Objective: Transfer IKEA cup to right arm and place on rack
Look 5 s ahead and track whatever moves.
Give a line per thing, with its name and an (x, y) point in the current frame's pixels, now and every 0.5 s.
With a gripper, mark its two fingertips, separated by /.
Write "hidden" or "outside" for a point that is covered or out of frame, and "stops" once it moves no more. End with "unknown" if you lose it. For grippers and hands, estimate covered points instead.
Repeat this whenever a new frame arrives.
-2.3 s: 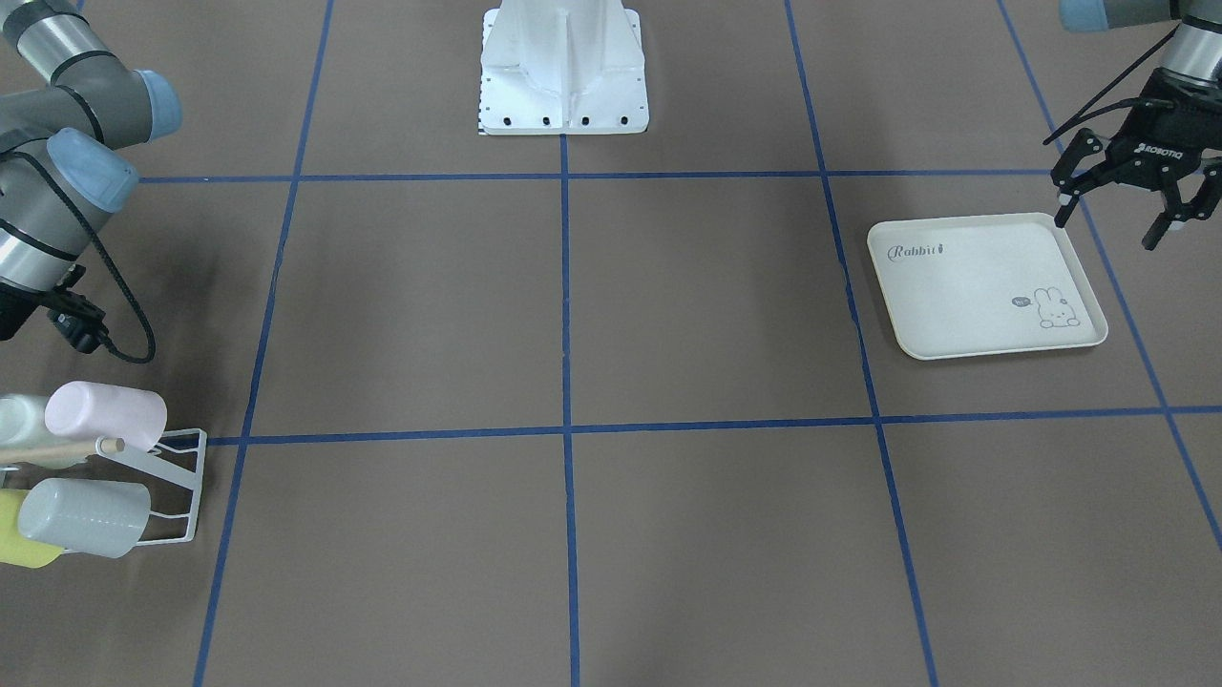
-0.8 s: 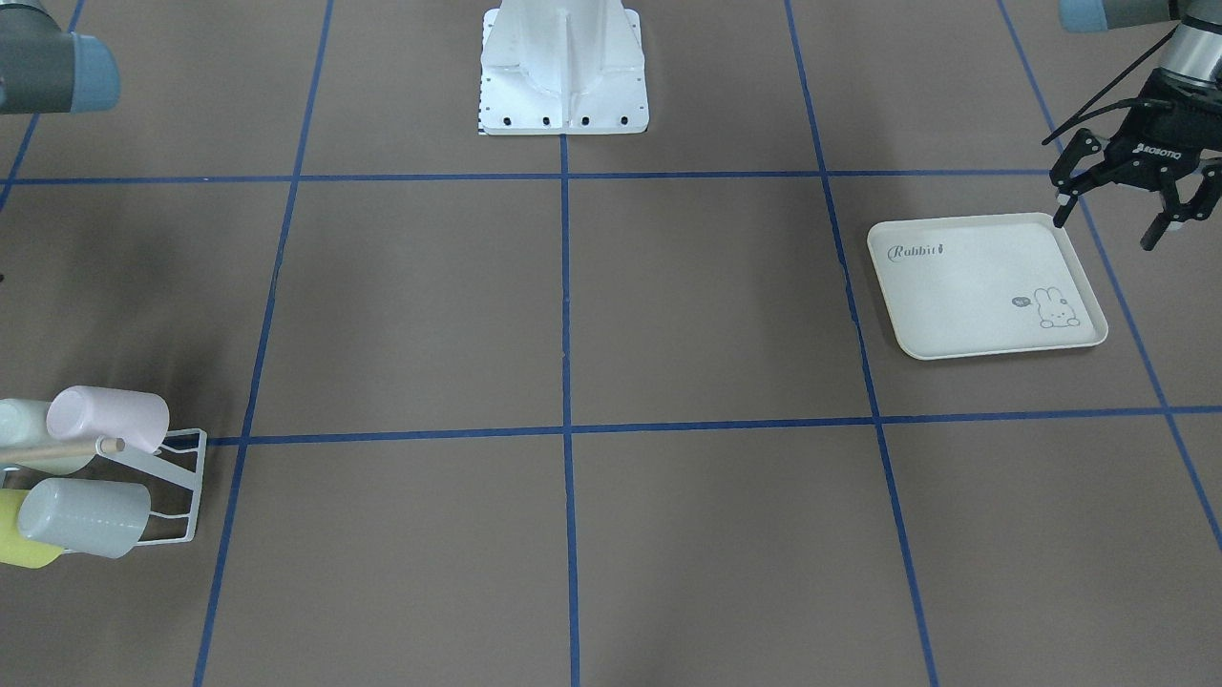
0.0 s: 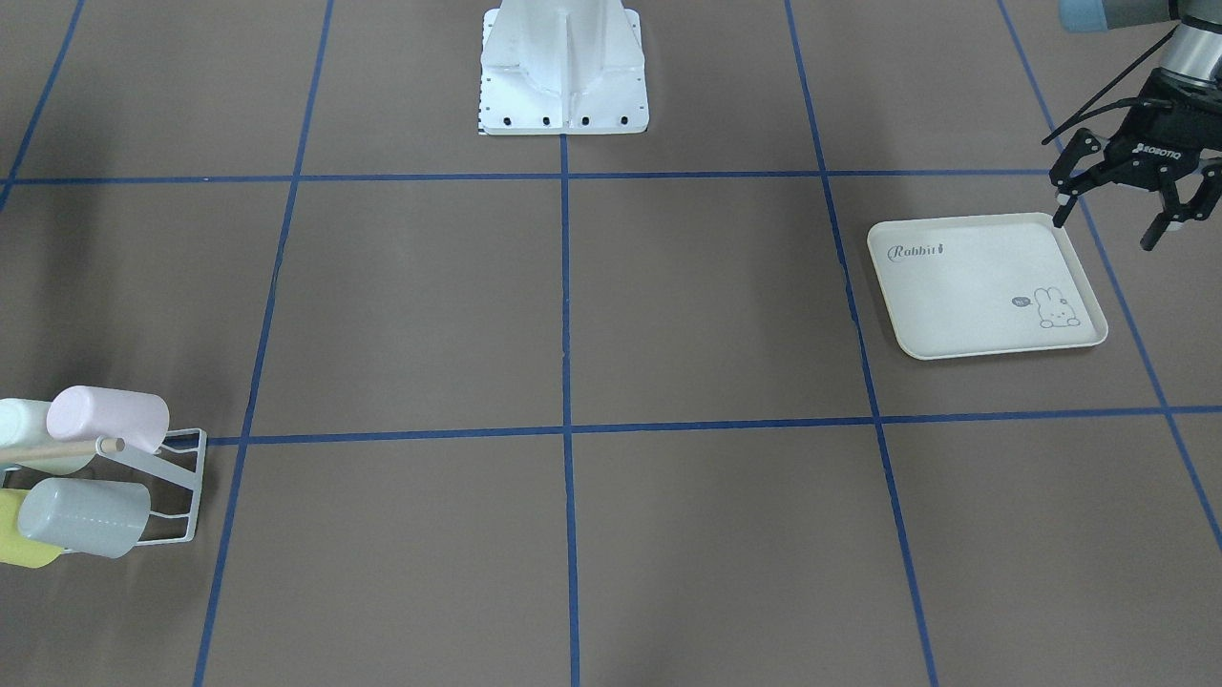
robot's left gripper: (1141, 247)/(1060, 226) (1119, 237)/(1045, 211) (1217, 219)/(1145, 210) outside outside outside outside stops

